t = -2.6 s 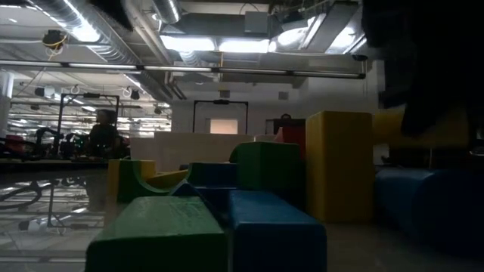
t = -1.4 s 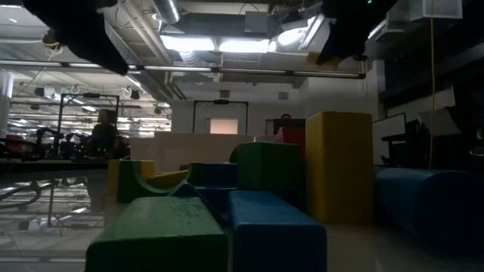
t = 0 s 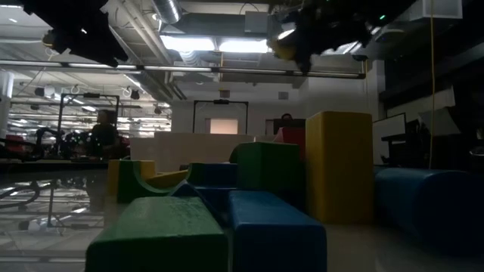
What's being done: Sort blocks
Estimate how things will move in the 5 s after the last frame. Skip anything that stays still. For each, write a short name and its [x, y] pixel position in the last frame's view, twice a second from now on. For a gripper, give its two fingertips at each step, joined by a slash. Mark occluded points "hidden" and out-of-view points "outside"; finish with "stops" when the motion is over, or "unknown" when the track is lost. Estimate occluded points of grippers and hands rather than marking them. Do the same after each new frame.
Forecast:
long yellow block: [284, 50] [242, 79] [229, 116] hidden hidden hidden hidden hidden hidden hidden hidden
robot's left gripper: [118, 63]/[127, 58] [119, 62]/[127, 57] [119, 64]/[127, 58] [154, 46]/[160, 37] [218, 93]/[222, 82] [235, 141]/[239, 130] [235, 162]/[239, 157] [234, 162]/[238, 159] [233, 169]/[238, 167] [235, 176]/[241, 174] [255, 150]/[260, 143]
robot's right gripper: [274, 46]/[272, 54] [232, 76]/[233, 82] [224, 86]/[228, 94] [218, 47]/[223, 60] [233, 3]/[237, 20] [273, 13]/[277, 26] [291, 30]/[294, 40] [292, 30]/[295, 40] [292, 30]/[295, 40] [292, 31]/[295, 40] [299, 34]/[301, 43]

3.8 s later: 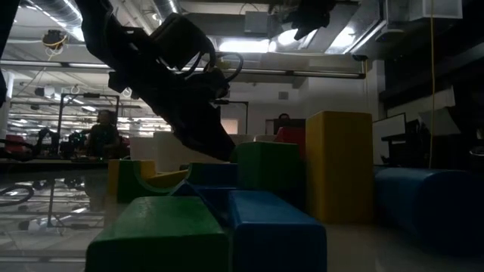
robot's left gripper: [233, 162]/[238, 160] [236, 175]/[242, 173] [241, 171]/[245, 168] [273, 102]/[278, 92] [273, 111]/[282, 104] [264, 92]/[274, 81] [197, 70]/[205, 65] [182, 79]/[190, 76] [192, 77]/[199, 70] [191, 83]/[196, 74] [198, 69]/[201, 54]
robot's right gripper: [292, 30]/[295, 40] [292, 31]/[295, 40] [294, 31]/[296, 41] [302, 35]/[304, 43] [302, 36]/[304, 43] [309, 44]/[310, 48] [314, 54]/[321, 59] [315, 60]/[321, 69] [357, 51]/[351, 73] [407, 41]/[376, 72] [420, 150]/[386, 150]

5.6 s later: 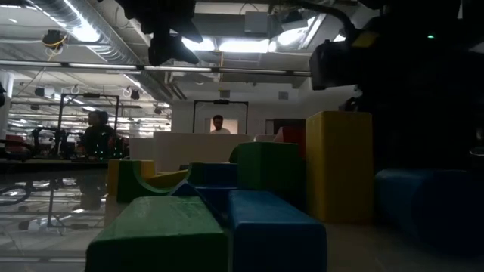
small blue block: hidden hidden hidden [328, 75] [326, 98] hidden hidden hidden hidden hidden hidden
robot's left gripper: [196, 62]/[200, 44] [197, 62]/[199, 45] [198, 62]/[199, 47] [199, 61]/[198, 48] [200, 61]/[198, 48] [199, 65]/[201, 53] [203, 56]/[207, 40] [202, 72]/[205, 55] [197, 144]/[201, 140] [193, 167]/[199, 167] [199, 165]/[207, 164]
robot's right gripper: [388, 198]/[364, 188] [408, 189]/[394, 188] [345, 83]/[345, 90] [323, 82]/[328, 80] [321, 104]/[327, 103] [318, 121]/[329, 119] [318, 122]/[328, 119] [316, 123]/[322, 120] stops

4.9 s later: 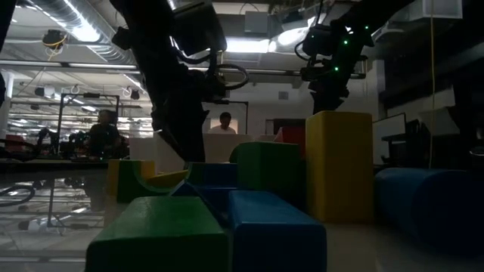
robot's left gripper: [194, 166]/[200, 167] [209, 161]/[218, 159] [203, 167]/[212, 167] [206, 171]/[216, 169] [207, 172]/[216, 170] [204, 183]/[209, 183] [222, 122]/[227, 118] [212, 121]/[219, 118] stops
robot's right gripper: [314, 122]/[319, 121] [314, 122]/[319, 121] [313, 122]/[319, 121] [313, 122]/[319, 121] [313, 122]/[319, 121] [311, 121]/[316, 121] [312, 79]/[316, 86] [332, 51]/[331, 64] [313, 63]/[313, 80] [309, 126]/[333, 143] [291, 158]/[319, 172]

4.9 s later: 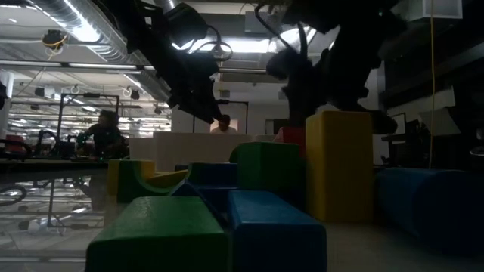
blue rectangular block: hidden hidden hidden [298, 81] [309, 78] hidden hidden hidden hidden hidden hidden
small yellow block: hidden hidden hidden hidden hidden hidden hidden hidden [170, 175] [169, 159] [167, 137]
robot's left gripper: [212, 122]/[219, 119] [212, 122]/[219, 119] [208, 122]/[215, 120] [195, 96]/[198, 89] [193, 82]/[193, 72] [187, 87]/[182, 78] [176, 121]/[162, 113] [174, 157]/[155, 154] [172, 187]/[153, 186] [149, 180]/[145, 179] [165, 107]/[162, 106]
robot's right gripper: [290, 149]/[318, 165] [299, 181]/[321, 189] [277, 149]/[279, 150] [296, 88]/[297, 88] [317, 94]/[318, 93] [316, 106]/[321, 106] [315, 106]/[320, 106] [308, 104]/[313, 105] [288, 92]/[292, 94] [305, 76]/[306, 79] [300, 55]/[299, 61]

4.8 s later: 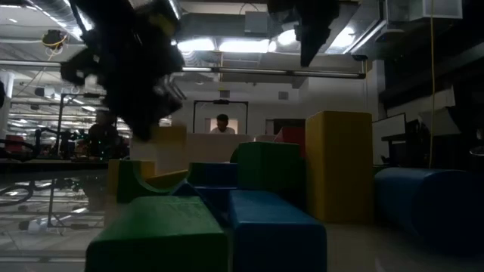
robot's left gripper: [152, 141]/[148, 140] [178, 108]/[176, 107] [181, 114]/[180, 114] [180, 115]/[179, 115] [180, 115]/[179, 115] [179, 115]/[179, 115] [179, 115]/[179, 115] [180, 115]/[179, 115] [180, 115]/[180, 114] [185, 109]/[185, 109] [200, 77]/[198, 73]
robot's right gripper: [302, 62]/[302, 67] [297, 52]/[297, 59] [305, 74]/[304, 96] [322, 109]/[314, 127] [308, 137]/[301, 148] [317, 158]/[308, 165] [315, 160]/[310, 163] [316, 130]/[312, 138] [283, 105]/[281, 107] [280, 115]/[279, 115] [281, 116]/[280, 115]

